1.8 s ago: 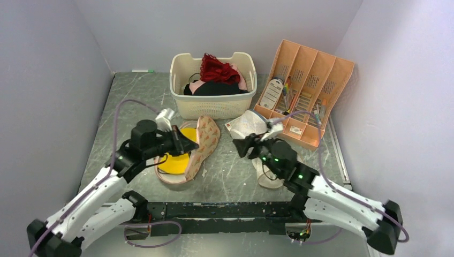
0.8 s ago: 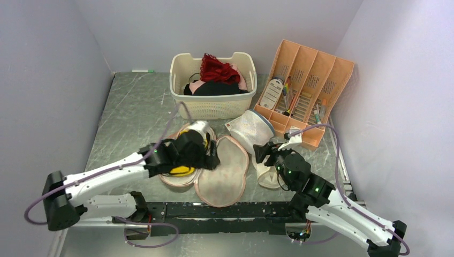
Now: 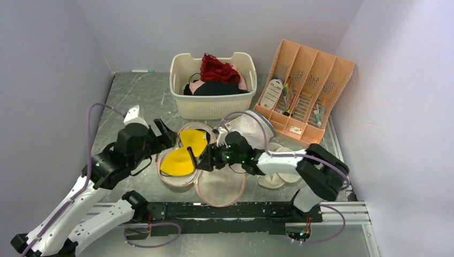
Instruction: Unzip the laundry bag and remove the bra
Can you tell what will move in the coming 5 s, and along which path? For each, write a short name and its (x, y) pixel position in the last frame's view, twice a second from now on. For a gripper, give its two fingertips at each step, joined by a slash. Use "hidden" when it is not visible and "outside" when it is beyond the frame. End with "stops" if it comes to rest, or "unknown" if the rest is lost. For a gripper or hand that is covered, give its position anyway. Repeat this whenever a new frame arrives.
peach floral laundry bag: (203, 165) (203, 165) (203, 165) (199, 169) (195, 174) stops
yellow bra with black straps: (184, 153) (184, 153) (184, 153) (182, 162) (180, 172) (179, 180) (184, 176) (189, 173) (188, 158) (194, 122) (216, 56)
robot's left gripper: (157, 140)/(176, 134) (148, 124)/(170, 123) (143, 123)/(165, 122) (144, 123)/(166, 122) (140, 124)/(162, 122) stops
robot's right gripper: (197, 167)/(204, 164) (189, 160)/(195, 158) (192, 161)/(197, 159) (191, 154)/(191, 154) (191, 136)/(192, 136) (179, 174)/(181, 173) (193, 149)/(208, 140) (216, 152)/(224, 148) (212, 127)/(213, 127) (210, 72)/(211, 72) outside

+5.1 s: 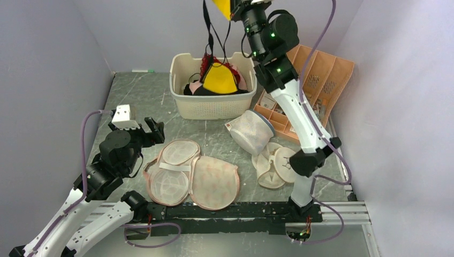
peach floral laundry bag: (192, 176) (192, 176) (192, 176) (192, 176) (192, 176) (189, 175) (191, 165) (192, 173) stops
yellow bra with black straps: (219, 46) (211, 47) (207, 80) (212, 82) stops
white mesh bag with blue trim: (250, 131) (250, 131) (250, 131) (250, 131) (250, 131) (249, 131) (246, 132) (241, 135) (241, 135) (248, 135) (249, 135)
robot's right gripper: outside (219, 6)/(220, 6) (206, 77)/(213, 75) (217, 103)/(235, 97) (221, 165)/(236, 161) (215, 166)/(225, 164) (210, 146)/(210, 146) (221, 162)/(235, 156) (207, 150)/(225, 143) (222, 140)/(238, 137) (222, 155)/(238, 153)

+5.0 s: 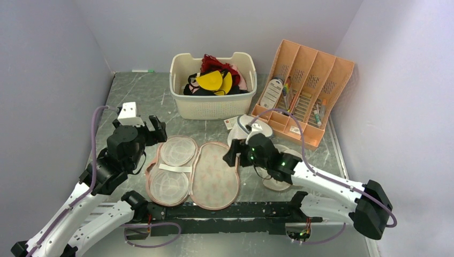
peach floral laundry bag: (192, 173) (192, 173) (193, 173) (193, 173) (193, 173) (188, 171) (181, 168) (197, 160) (204, 156) (201, 157) (198, 158)
robot's left gripper: (142, 125)/(164, 122) (185, 143)/(203, 144) (225, 167)/(239, 171) (230, 162)/(240, 166) (232, 166)/(236, 167) (228, 167)/(228, 167) (209, 144)/(209, 144) (227, 130)/(227, 130) (196, 145)/(196, 145) (181, 148)/(181, 148) (172, 142)/(191, 141)
robot's right gripper: (224, 157)/(239, 155) (235, 153)/(250, 153) (262, 139)/(278, 142) (268, 142)/(283, 145) (267, 145)/(283, 147) (266, 144)/(282, 146) (266, 143)/(282, 146) (265, 143)/(281, 145) stops

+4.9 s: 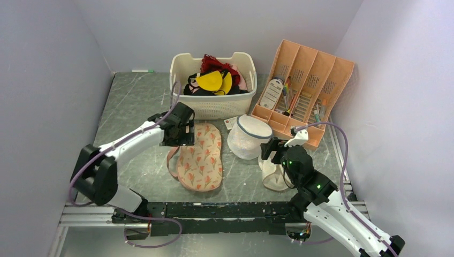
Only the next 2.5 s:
peach floral laundry bag: (199, 158) (197, 158) (193, 158) (151, 158) (145, 160) (143, 160)
robot's left gripper: (169, 144)/(189, 144) (204, 143)/(219, 140) (204, 158)/(216, 151) (156, 153)/(165, 139) (147, 128)/(158, 116) (127, 85)/(148, 96)
robot's right gripper: (262, 144)/(279, 145) (262, 144)/(279, 145) (261, 144)/(278, 145) (260, 144)/(277, 145) (259, 144)/(277, 144) (274, 107)/(297, 105)

